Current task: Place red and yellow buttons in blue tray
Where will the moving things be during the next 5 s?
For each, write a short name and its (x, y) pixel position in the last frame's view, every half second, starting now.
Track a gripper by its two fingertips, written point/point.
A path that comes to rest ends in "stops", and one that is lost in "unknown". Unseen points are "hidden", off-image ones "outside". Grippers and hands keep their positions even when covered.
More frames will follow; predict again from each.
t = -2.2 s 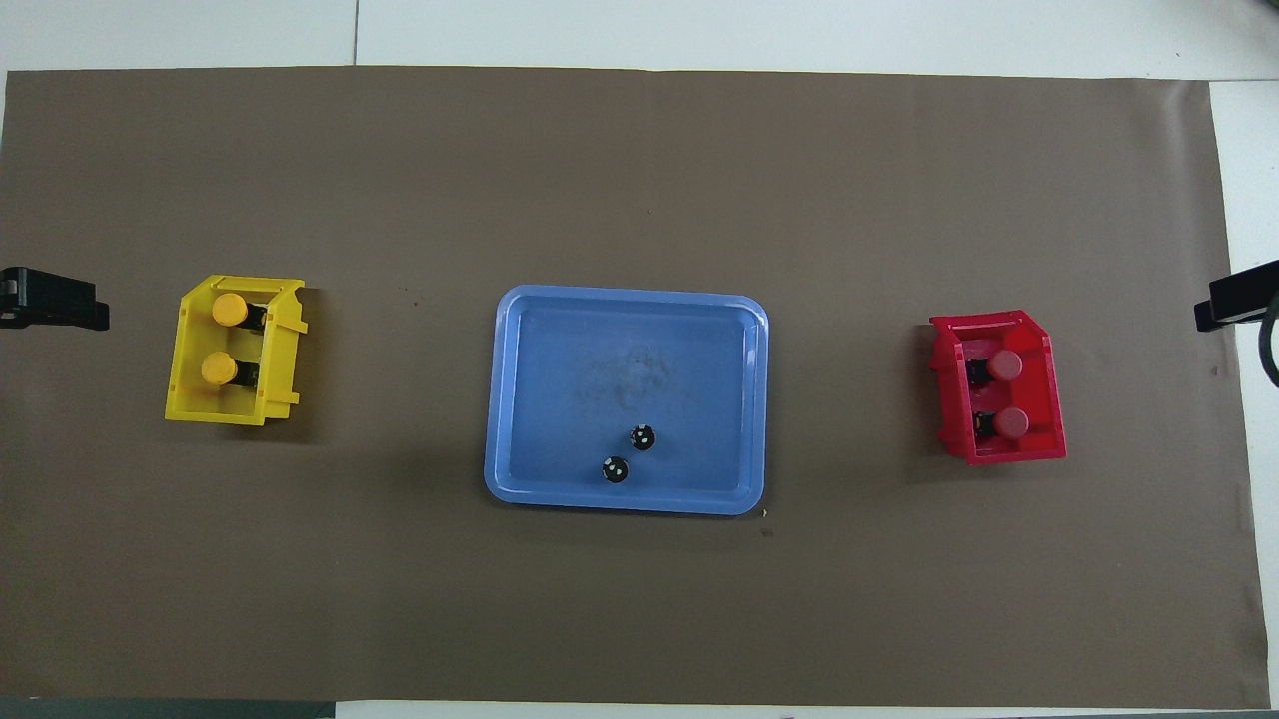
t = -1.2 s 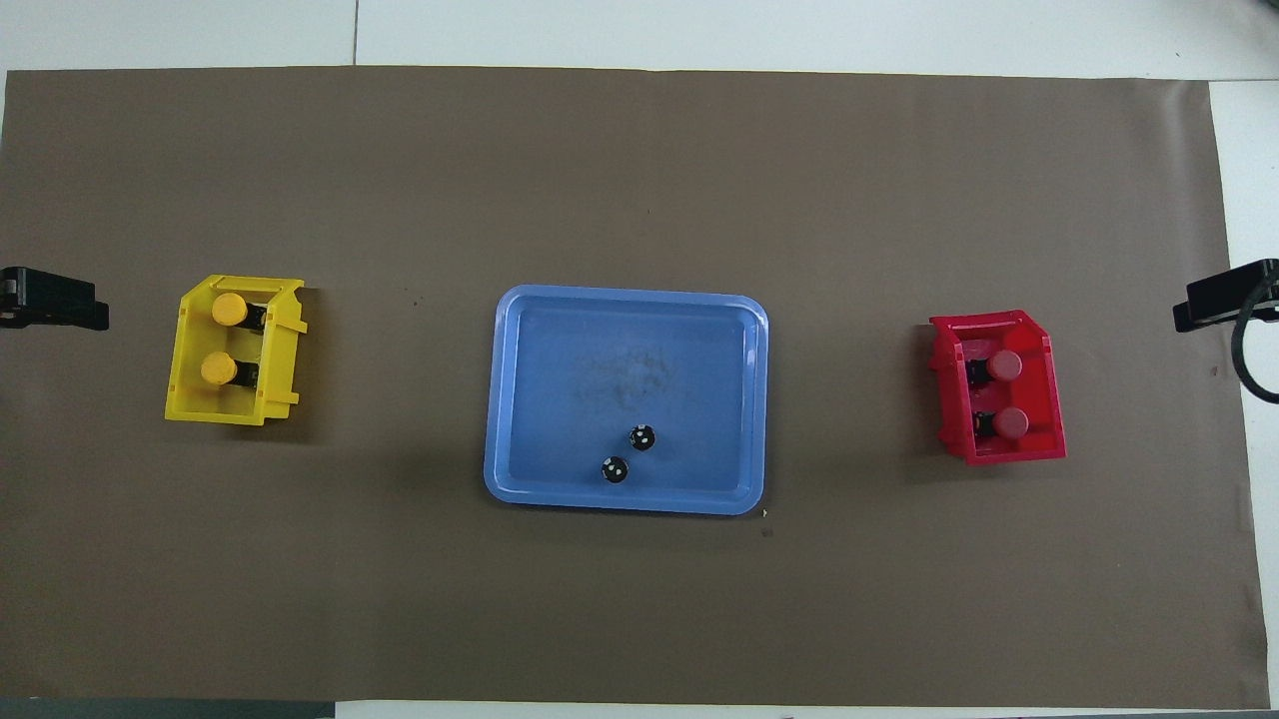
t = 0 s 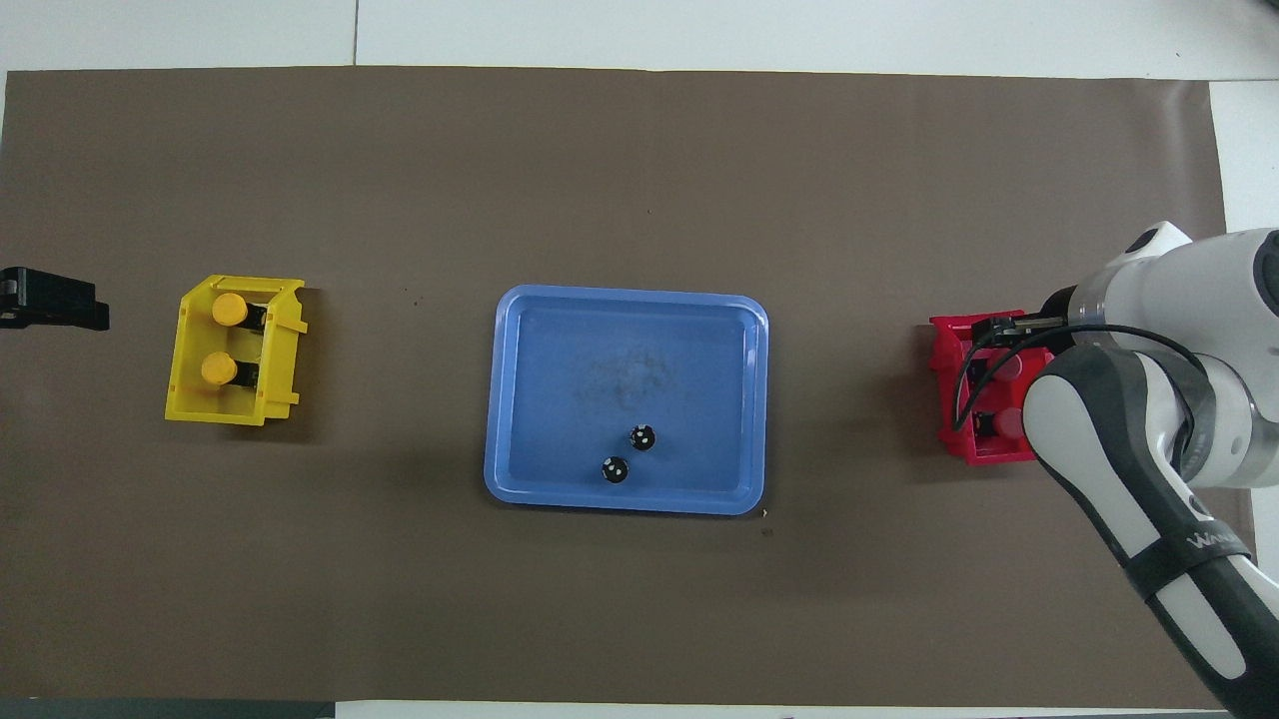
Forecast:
red push button: (995, 367) (996, 367) (1006, 352) (1016, 337) (938, 323) (762, 308) (661, 300) hidden hidden hidden (636, 362)
robot's right gripper: (1032, 336)/(979, 338) (1019, 350)/(972, 351) (1021, 359)/(979, 362) (1025, 357)/(993, 360) (1011, 270)/(972, 272) (773, 268)/(734, 263) (663, 314)/(628, 307) (655, 340)/(621, 336) (654, 356)/(622, 353) (665, 355)/(615, 350) (727, 302)/(657, 291)

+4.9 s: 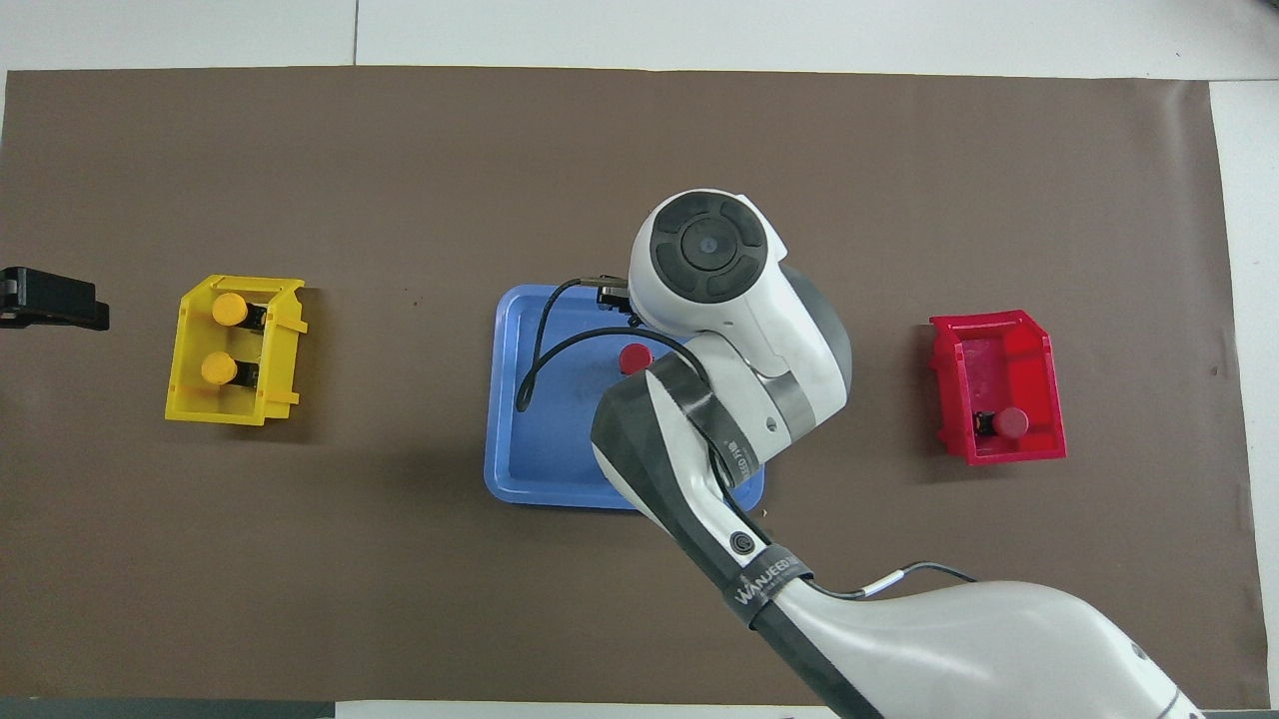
red push button: (1003, 423) hidden (1003, 423) (1003, 423) (1003, 423) (1003, 423) (1003, 423) (1003, 423) (1003, 427) (1003, 427) (1019, 402)
yellow push button: (238, 312) (238, 312) (238, 312) (238, 312) (238, 312) (238, 312) (237, 311) (234, 308) (327, 259) (499, 303) (566, 339)
robot's left gripper: (88, 315)/outside (88, 315)/outside (149, 324)/(43, 332) (258, 287)/(179, 288) (243, 270)/(175, 273) (248, 290)/(187, 294) (245, 298)/(201, 300) (241, 302)/(208, 304) (271, 230)/(232, 236) (515, 291)/(480, 292) (589, 335)/(556, 335)
robot's right gripper: (702, 314)/(635, 305) (853, 299)/(772, 295) (1052, 349)/(973, 360) (1058, 382)/(998, 390) (1033, 394)/(985, 401) (1026, 399)/(982, 404) (1024, 402)/(979, 408) (1035, 406)/(991, 414) (1032, 416)/(988, 423) (1023, 418)/(991, 423) (1041, 399)/(1008, 405)

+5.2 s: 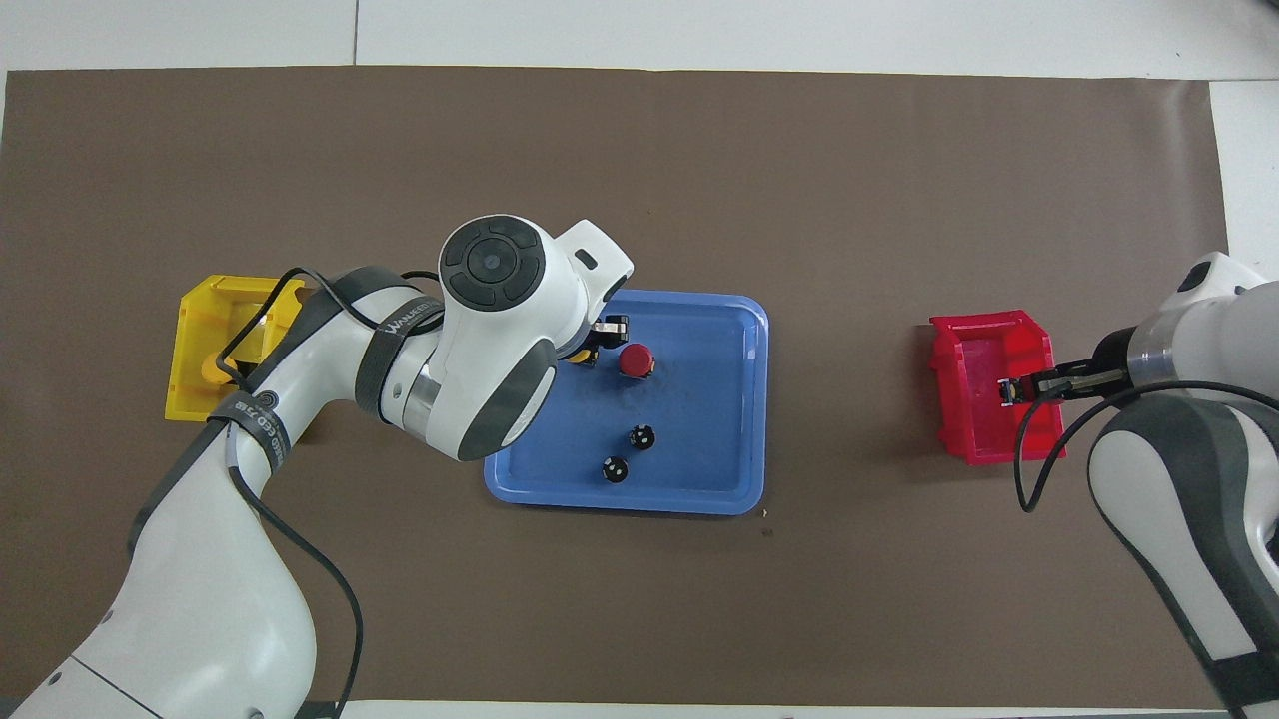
red push button: (1025, 393) (1034, 354) (831, 315) hidden hidden (715, 359) stops
yellow push button: (228, 369) (228, 369) (228, 369) (228, 369) (228, 369) (228, 369) (228, 369) (227, 338) (332, 309) (495, 331) (522, 344)
robot's left gripper: (590, 339)/(557, 339) (595, 328)/(527, 330) (340, 247)/(252, 251) (230, 251)/(145, 259) (224, 322)/(166, 326) (239, 355)/(182, 359) (244, 361)/(195, 364) (215, 344)/(182, 346) (374, 279)/(338, 282) (524, 327)/(491, 328) (549, 342)/(518, 342)
robot's right gripper: (1062, 381)/(1027, 387) (1086, 340)/(1046, 347) (861, 291)/(819, 289) (704, 331)/(670, 329) (733, 348)/(701, 345) (750, 355)/(696, 351) (854, 290)/(767, 273) (1027, 277)/(923, 253) (1261, 310)/(1142, 302) outside/(1204, 324) outside/(1193, 328)

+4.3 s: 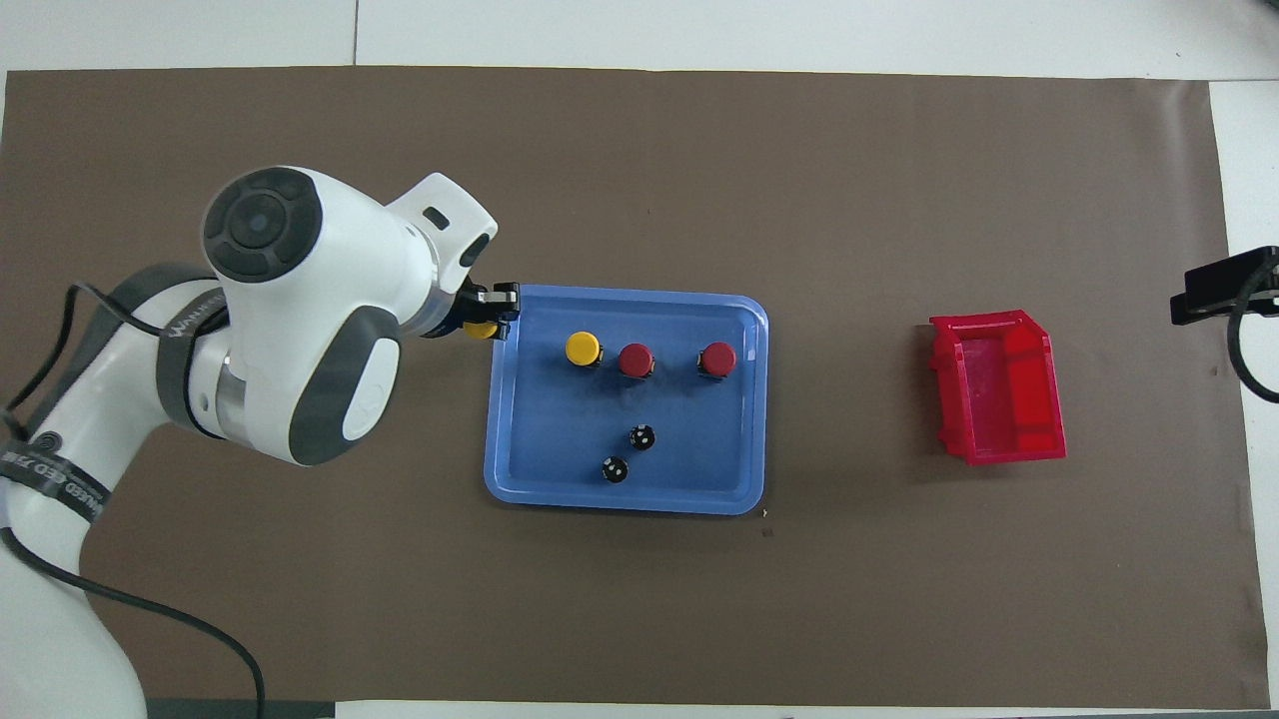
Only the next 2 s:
yellow push button: (484, 326) (510, 338) (537, 351) (519, 342) (514, 340)
robot's left gripper: (506, 317)/(473, 319) (534, 334)/(502, 336) (550, 340)/(518, 341) (550, 320)/(489, 323) (515, 308)/(433, 315)

